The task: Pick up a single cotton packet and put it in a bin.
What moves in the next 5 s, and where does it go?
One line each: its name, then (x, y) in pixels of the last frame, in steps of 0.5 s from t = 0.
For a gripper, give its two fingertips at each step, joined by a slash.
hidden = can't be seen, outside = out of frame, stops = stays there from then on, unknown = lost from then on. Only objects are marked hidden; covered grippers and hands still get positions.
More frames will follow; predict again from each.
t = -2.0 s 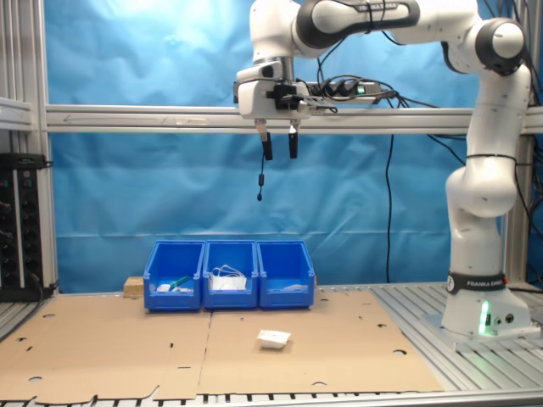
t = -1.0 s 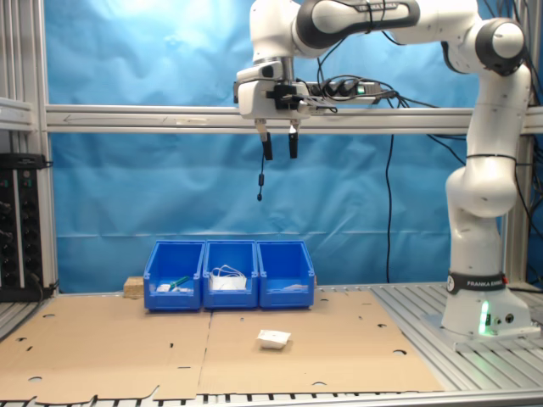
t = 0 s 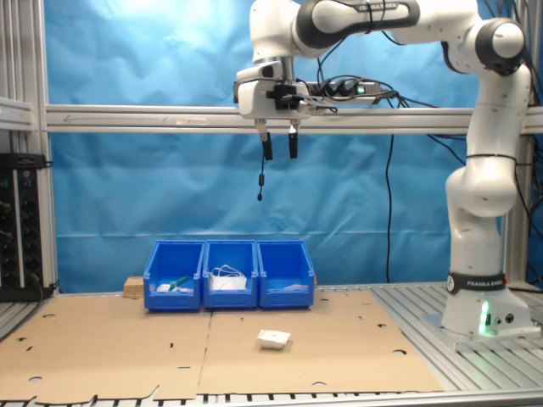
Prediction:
gripper: (269, 161)/(293, 159) (269, 161)/(293, 159) (269, 161)/(293, 159) (269, 161)/(293, 159) (269, 161)/(293, 159) (270, 165)/(293, 162) (273, 184)/(296, 179) (270, 216)/(292, 210) (263, 259)/(284, 251) (263, 287)/(282, 278) (257, 306)/(275, 297)

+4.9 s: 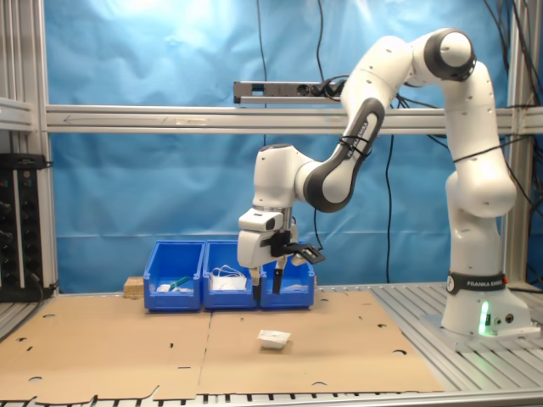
gripper: (257, 302)/(276, 293) (264, 321)/(282, 312) (272, 339)/(289, 329) (269, 341)/(288, 332) (268, 342)/(287, 333) (272, 350)/(291, 341) (270, 350)/(289, 340) (269, 349)/(289, 340) (263, 346)/(282, 337) stops

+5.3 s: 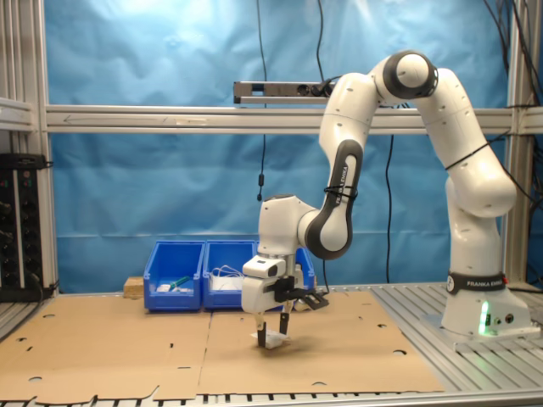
white cotton packet: (271, 339) (273, 331) (271, 331) (269, 325) (263, 290) (261, 255) (266, 236) (278, 226) (279, 221) stops
gripper: (262, 346)/(282, 337) (265, 345)/(280, 338) (271, 342)/(274, 341) (269, 338)/(272, 337) (262, 301)/(265, 300) (259, 264)/(262, 263) (266, 243)/(269, 242) (280, 234)/(283, 233) (281, 230)/(284, 229) stops

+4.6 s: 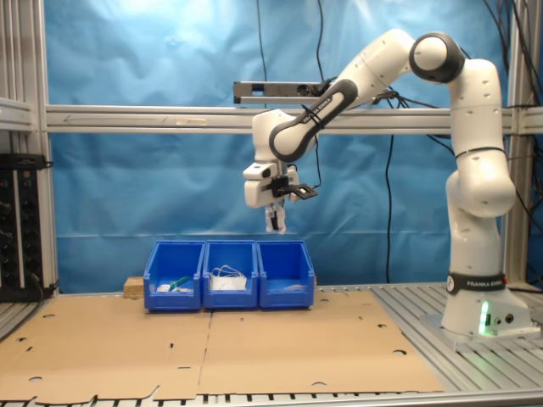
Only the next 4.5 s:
white cotton packet: (275, 220) (277, 220) (278, 220) (277, 242) (276, 265) (276, 283) stops

